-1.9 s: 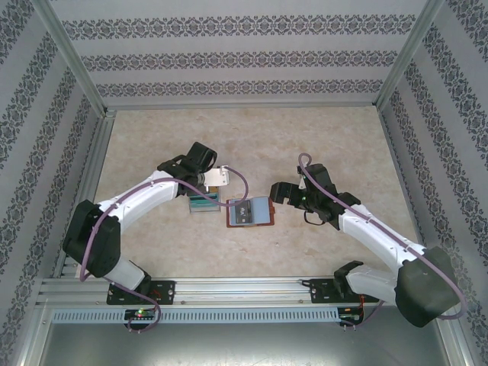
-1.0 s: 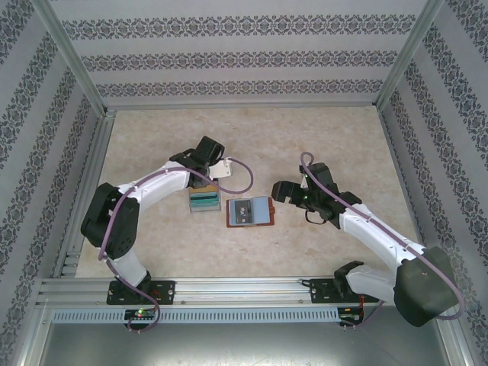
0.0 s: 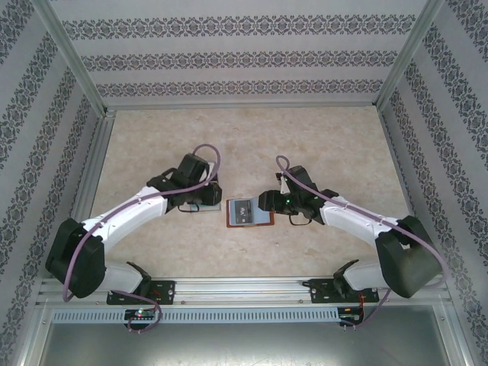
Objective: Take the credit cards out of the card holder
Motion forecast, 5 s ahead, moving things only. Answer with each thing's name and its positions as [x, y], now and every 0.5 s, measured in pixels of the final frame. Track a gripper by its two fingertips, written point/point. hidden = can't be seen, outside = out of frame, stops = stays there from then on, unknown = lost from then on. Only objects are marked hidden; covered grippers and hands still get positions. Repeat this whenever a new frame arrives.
black VIP card: [243, 212] [244, 212] [244, 211] [246, 211] [257, 207] [250, 199] [227, 189] [204, 178] hidden hidden hidden
robot's left gripper: [216, 195]/[220, 195] [234, 218]/[234, 218] [233, 218]/[233, 218] [234, 218]/[234, 218] [235, 218]/[235, 218] [224, 203]/[241, 204] [168, 195]/[196, 187] [141, 215]/[167, 201] [136, 222]/[161, 207] stops
robot's right gripper: [261, 202]/[273, 205] [250, 205]/[255, 207] [250, 210]/[255, 212] [251, 211]/[251, 211] [265, 208]/[265, 208] [272, 195]/[273, 195] [241, 169]/[241, 169] [212, 170]/[212, 170] [207, 174]/[207, 173] [204, 178]/[204, 177] [205, 179]/[205, 179]

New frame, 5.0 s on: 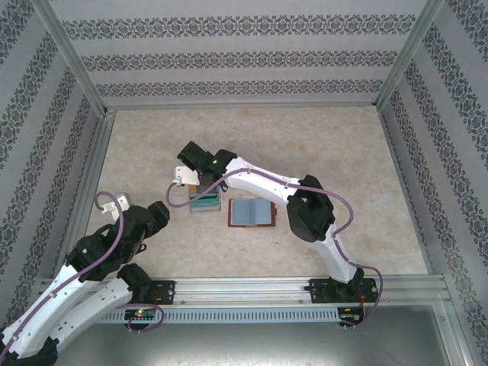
robot's left gripper: [136, 223]/[161, 208] [136, 224]/[161, 209] [137, 223]/[163, 209] [170, 213]/[197, 204] [216, 206]/[232, 202] [235, 209]/[245, 206] [234, 211]/[243, 209] [235, 215]/[245, 213] [239, 213]/[253, 210] [252, 207]/[265, 205] [258, 206]/[269, 204]
robot's right gripper: [204, 179]/[204, 179] [205, 180]/[205, 176] [208, 168]/[210, 163] [240, 167]/[245, 162] [268, 204]/[272, 204] [269, 213]/[274, 214] [268, 214]/[272, 214] [268, 214]/[272, 214] [268, 214]/[272, 214] [267, 214]/[271, 214] [277, 207]/[282, 208]

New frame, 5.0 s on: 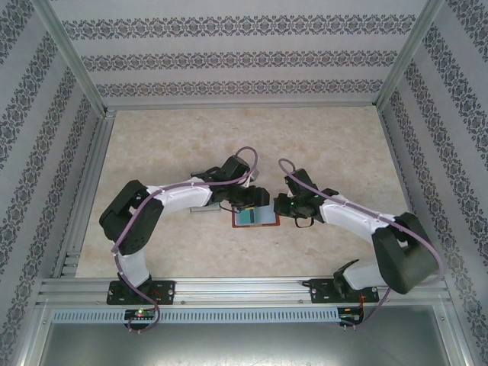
robot's left gripper: [258, 206]/[269, 204] [259, 203]/[269, 201] [250, 206]/[259, 204] [266, 205]/[275, 204] [254, 200]/[262, 198] [241, 209]/[241, 209] [239, 214]/[240, 214] stops
robot's right gripper: [277, 208]/[282, 209] [281, 204]/[286, 206] [277, 201]/[281, 203] [284, 203]/[289, 205] [280, 204]/[285, 206] [255, 206]/[258, 206] [253, 211]/[256, 212] [253, 212]/[257, 213] [254, 213]/[254, 213] [259, 210]/[259, 210] [255, 211]/[260, 213]

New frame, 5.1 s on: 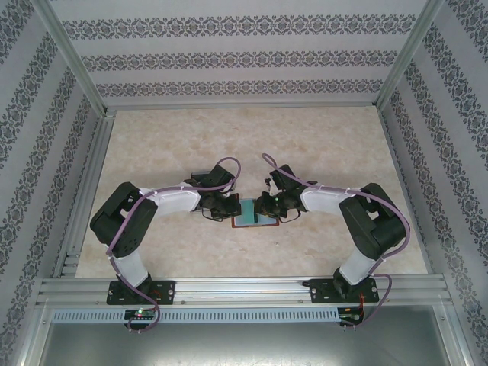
teal card with black stripe: [249, 211] [253, 209] [271, 203] [244, 186] [224, 180] [214, 188] [205, 196] stops
robot's left gripper: [239, 214]/[239, 214] [239, 214]/[239, 214] [237, 214]/[239, 213] [192, 188]/[217, 179] [141, 211]/[166, 195] [133, 222]/[157, 204] [133, 224]/[156, 206] [133, 224]/[156, 206] [134, 225]/[158, 207] [161, 215]/[186, 203] [206, 208]/[221, 203]
robot's right gripper: [255, 212]/[259, 213] [261, 209]/[262, 209] [276, 203]/[276, 203] [261, 182]/[262, 182] [215, 180]/[216, 180] [209, 195]/[209, 195] [205, 197]/[205, 197] [206, 201]/[207, 197] [207, 199]/[208, 193] [231, 179]/[236, 175] [270, 204]/[274, 204]

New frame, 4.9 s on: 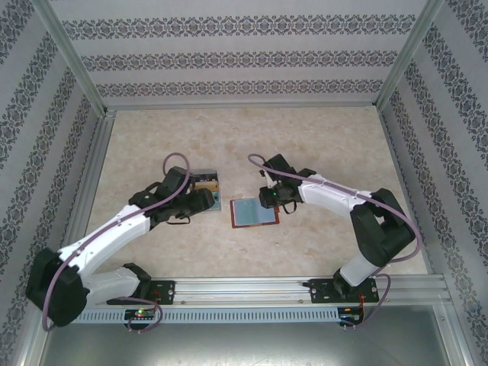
robot's left gripper: [196, 207]/[211, 201] [233, 210]/[245, 207] [235, 209]/[245, 207] [232, 213]/[243, 211] [239, 210]/[256, 207] [251, 208]/[267, 204] [258, 210]/[272, 206] [246, 199]/[256, 197] [234, 210]/[234, 210] [231, 215]/[231, 215] [231, 215]/[231, 215]
robot's right gripper: [264, 200]/[269, 199] [274, 210]/[279, 211] [271, 211]/[276, 212] [271, 211]/[276, 212] [271, 211]/[275, 212] [271, 211]/[276, 212] [276, 206]/[282, 207] [269, 203]/[274, 204] [250, 207]/[253, 207] [246, 208]/[250, 209] [247, 211]/[251, 212]

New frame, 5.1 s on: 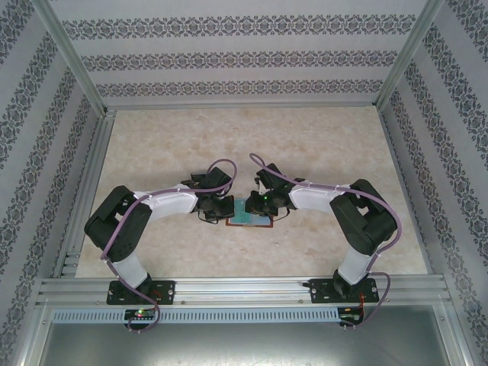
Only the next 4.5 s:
teal VIP card: [242, 211] [243, 210] [254, 204] [264, 197] [242, 185] [207, 190] [199, 200] hidden hidden hidden
robot's left gripper: [231, 216]/[231, 215] [230, 216]/[231, 216] [230, 216]/[230, 216] [225, 211]/[234, 209] [179, 195]/[204, 185] [133, 219]/[157, 202] [120, 228]/[144, 210] [119, 230]/[143, 212] stops
robot's right gripper: [247, 211]/[250, 212] [251, 210]/[252, 210] [266, 204]/[266, 204] [272, 198]/[273, 198] [246, 181]/[247, 180] [210, 185]/[210, 184] [203, 196]/[203, 195] [203, 199]/[203, 199] [206, 200]/[206, 199] [206, 203]/[206, 198]

